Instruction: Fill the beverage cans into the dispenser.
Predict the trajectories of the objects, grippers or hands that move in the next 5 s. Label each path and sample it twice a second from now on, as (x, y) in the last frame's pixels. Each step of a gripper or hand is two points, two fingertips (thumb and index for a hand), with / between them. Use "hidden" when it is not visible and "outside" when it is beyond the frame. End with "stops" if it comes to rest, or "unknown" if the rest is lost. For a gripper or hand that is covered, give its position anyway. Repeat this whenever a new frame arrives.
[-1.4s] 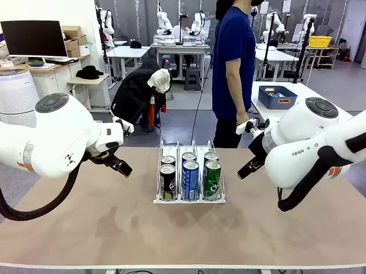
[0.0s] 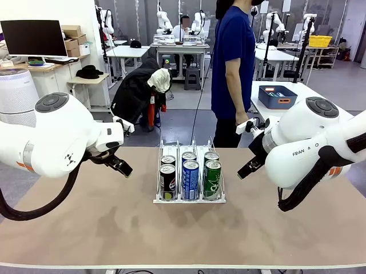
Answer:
robot's left gripper: (128, 175)/(111, 163) (128, 175)/(111, 163) (131, 173)/(114, 161) (126, 161)/(111, 151) (111, 138)/(103, 128) (111, 134)/(103, 124) (108, 129)/(104, 118) (98, 99)/(94, 88) (95, 77)/(85, 66) (92, 77)/(81, 64) (92, 76)/(82, 63)
robot's right gripper: (259, 167)/(242, 178) (259, 167)/(242, 178) (256, 167)/(238, 177) (263, 150)/(248, 155) (275, 136)/(264, 138) (278, 133)/(268, 136) (281, 125)/(272, 128) (288, 92)/(279, 95) (299, 63)/(288, 69) (306, 56)/(293, 61) (305, 56)/(292, 61)

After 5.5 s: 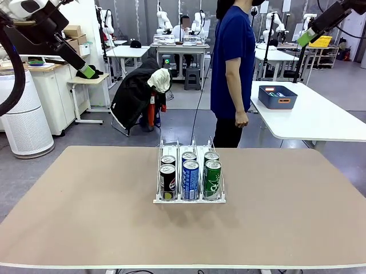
blue-gray plastic bin: (277, 97) (277, 97) (277, 97) (277, 97) (277, 97) (277, 97) (277, 97) (277, 97) (277, 97) (277, 97) (259, 95)
hand on the left: (247, 124)/(244, 126) (247, 124)/(244, 126) (247, 124)/(244, 126) (247, 124)/(244, 126) (247, 124)/(244, 126) (247, 124)/(244, 126) (247, 124)/(244, 125) (248, 124)/(244, 125) (265, 112)/(264, 115) (286, 98)/(288, 102) (256, 92)/(257, 97)
robot's left gripper: (92, 76)/(82, 63) (92, 76)/(82, 63) (91, 74)/(81, 61) (84, 44)/(76, 33) (91, 28)/(83, 18) (91, 29)/(83, 19) (98, 31)/(89, 22) (100, 35)/(91, 26) stops
robot's right gripper: (308, 44)/(298, 46) (307, 37)/(299, 40) stops

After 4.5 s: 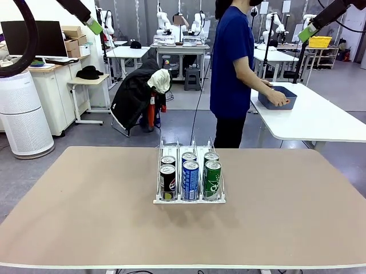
black Pepsi can: hidden hidden hidden hidden hidden hidden hidden hidden hidden (188, 79) (153, 48)
blue-gray plastic bin: (277, 97) (259, 95) (241, 94) (223, 92) (198, 93) (188, 98) (189, 101) (192, 97) (191, 97) (192, 94) (195, 93)
hand on the left: (286, 98)/(288, 102) (256, 92)/(257, 97) (226, 86)/(227, 93) (196, 79)/(197, 88) (167, 79)/(165, 87) (154, 84)/(152, 92) (154, 85)/(152, 93) (159, 77)/(154, 85) (184, 79)/(180, 88) (187, 76)/(190, 86) (161, 50)/(155, 59)
hand on the right: (269, 85)/(273, 86) (262, 83)/(267, 84) (256, 82)/(261, 83) (250, 80)/(255, 82) (230, 82)/(234, 89) (222, 87)/(225, 95) (222, 88)/(226, 100) (219, 82)/(228, 93) (218, 82)/(227, 93) (220, 81)/(229, 92) (222, 79)/(232, 90)

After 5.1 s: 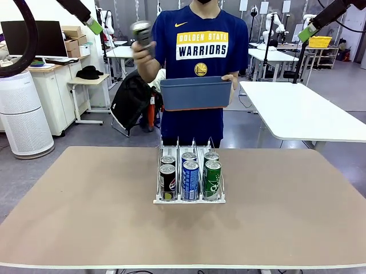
black Pepsi can: (144, 41) (131, 51) (119, 62) (116, 62) (117, 62) (116, 61) (116, 61) (117, 61) stops
hand on the left: (155, 43)/(146, 53) (143, 52)/(131, 62) (131, 60)/(115, 72) (127, 59)/(111, 72) (128, 59)/(112, 72) (127, 58)/(111, 71) (128, 58)/(111, 71) (129, 59)/(112, 72) (129, 59)/(113, 72) (130, 58)/(113, 70) (130, 57)/(113, 68)
robot's left gripper: (100, 33)/(91, 24) (100, 33)/(91, 24) (100, 33)/(91, 24) (100, 33)/(91, 24) (100, 33)/(91, 24) (100, 33)/(91, 24) (100, 33)/(91, 24) (100, 41)/(92, 32) (102, 52)/(95, 42) (107, 55)/(99, 44) (109, 56)/(102, 45)

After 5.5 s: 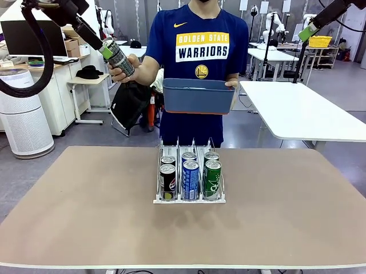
hand on the left: (129, 56)/(113, 68) (128, 55)/(110, 67) (127, 55)/(110, 67) (126, 56)/(109, 67) (126, 56)/(108, 67) (126, 57)/(109, 68) (125, 56)/(108, 67) (128, 58)/(111, 70) (141, 65)/(128, 81) (154, 73)/(145, 92) (164, 79)/(158, 101)
robot's left gripper: (111, 57)/(103, 46) (115, 54)/(107, 44) (116, 59)/(109, 49) (117, 59)/(111, 49) (117, 60)/(113, 53) stops

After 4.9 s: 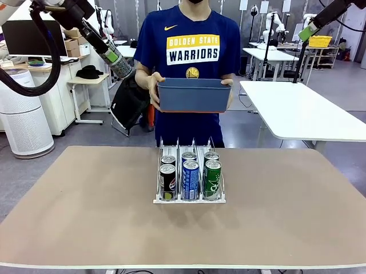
black Pepsi can: (114, 60) (114, 60) (114, 60) (115, 60) (123, 65) (135, 87) (136, 93) (146, 105) (160, 133) (172, 162) (169, 180)
hand on the left: (164, 79)/(158, 102) (163, 78)/(158, 99) (164, 78)/(160, 100) (165, 77)/(162, 99) (165, 78)/(162, 96) (166, 78)/(164, 96) (166, 79)/(164, 96) (166, 79)/(164, 96) outside (167, 81)/(165, 98) (168, 81)/(165, 99)
hand on the right: (221, 82)/(231, 94) (220, 79)/(229, 91) (228, 79)/(232, 90) (230, 79)/(234, 90) (229, 80)/(234, 91) (230, 80)/(235, 91) (230, 80)/(235, 92) (230, 81)/(235, 92) (231, 81)/(235, 93) (233, 83)/(236, 94) (234, 83)/(237, 94)
robot's left gripper: (116, 61)/(113, 55) (116, 61)/(113, 55) (116, 61)/(113, 55) (116, 61)/(113, 55) (127, 63)/(121, 58) (138, 85)/(129, 78) (141, 93)/(132, 85) (145, 99)/(136, 92) (168, 131)/(158, 122) (177, 162)/(168, 151) (173, 182)/(166, 171)

